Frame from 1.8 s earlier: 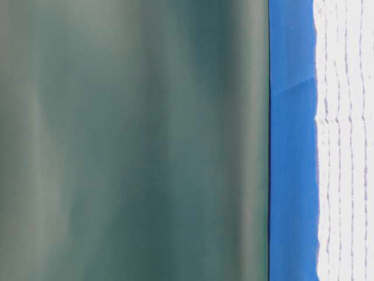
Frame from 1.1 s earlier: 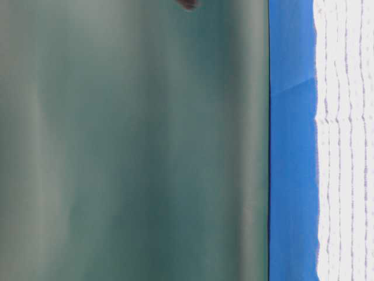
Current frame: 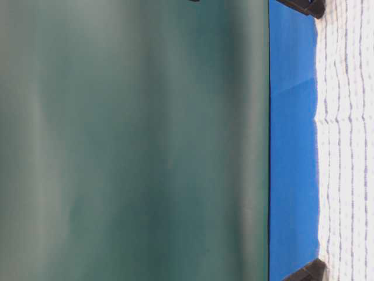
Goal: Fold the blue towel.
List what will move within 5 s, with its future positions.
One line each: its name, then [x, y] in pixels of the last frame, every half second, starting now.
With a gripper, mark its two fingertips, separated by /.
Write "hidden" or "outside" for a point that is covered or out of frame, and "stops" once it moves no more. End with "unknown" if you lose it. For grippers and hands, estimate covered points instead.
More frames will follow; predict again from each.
white towel with blue stripes: [346, 139] [346, 139] [340, 139] [354, 121] [367, 100] [371, 70] [372, 64] [372, 64] [372, 64] [372, 74] [371, 99]
left gripper: [323, 263]/[319, 260] [323, 266]/[320, 263] [296, 262]/[293, 259] outside outside outside outside outside outside outside outside
right gripper: [321, 15]/[310, 13] [318, 16]/[315, 18] [292, 14]/[289, 17] outside outside outside outside outside outside outside outside

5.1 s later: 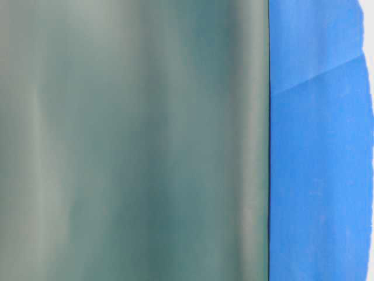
white towel with blue stripes: [370, 105] [334, 139] [319, 140] [311, 130] [308, 107] [311, 62] [320, 55] [334, 97] [335, 116] [338, 128] [339, 131]
left gripper: outside outside outside outside [282, 98]/[274, 94] [283, 37]/[274, 36] [317, 26]/[308, 24] [372, 89]/[366, 85] [370, 142]/[367, 138] [359, 189]/[349, 182] [282, 203]/[273, 197]
right gripper: outside outside outside outside [219, 87]/[216, 89] [233, 67]/[229, 69] [245, 82]/[241, 84] [255, 130]/[251, 132] [260, 138]/[256, 140] [258, 137]/[253, 139] [248, 100]/[242, 102]

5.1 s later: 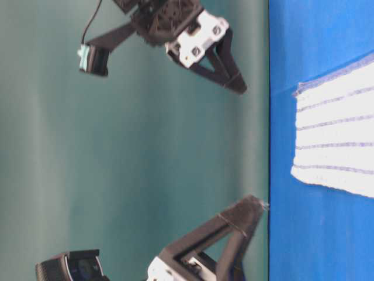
white towel with blue stripes: [339, 131] [339, 131] [339, 131] [339, 131] [336, 131] [328, 131] [323, 128] [333, 125] [346, 121] [360, 118] [363, 117]
left gripper: [261, 204]/[252, 198] [247, 197]/[240, 194] [259, 187]/[253, 184] [290, 174]/[285, 170] [301, 173]/[297, 169] [284, 172]/[281, 169] [281, 174]/[277, 171] [305, 183]/[302, 175] [336, 194]/[334, 180] [366, 205]/[366, 185] [310, 222]/[297, 197]
right gripper: [245, 90]/[239, 92] [253, 55]/[236, 54] [270, 80]/[262, 82] [299, 93]/[293, 94] [303, 97]/[299, 98] [290, 95]/[287, 97] [293, 77]/[289, 81] [314, 60]/[311, 66] [341, 44]/[339, 53] [367, 28]/[367, 40] [305, 13]/[291, 39]

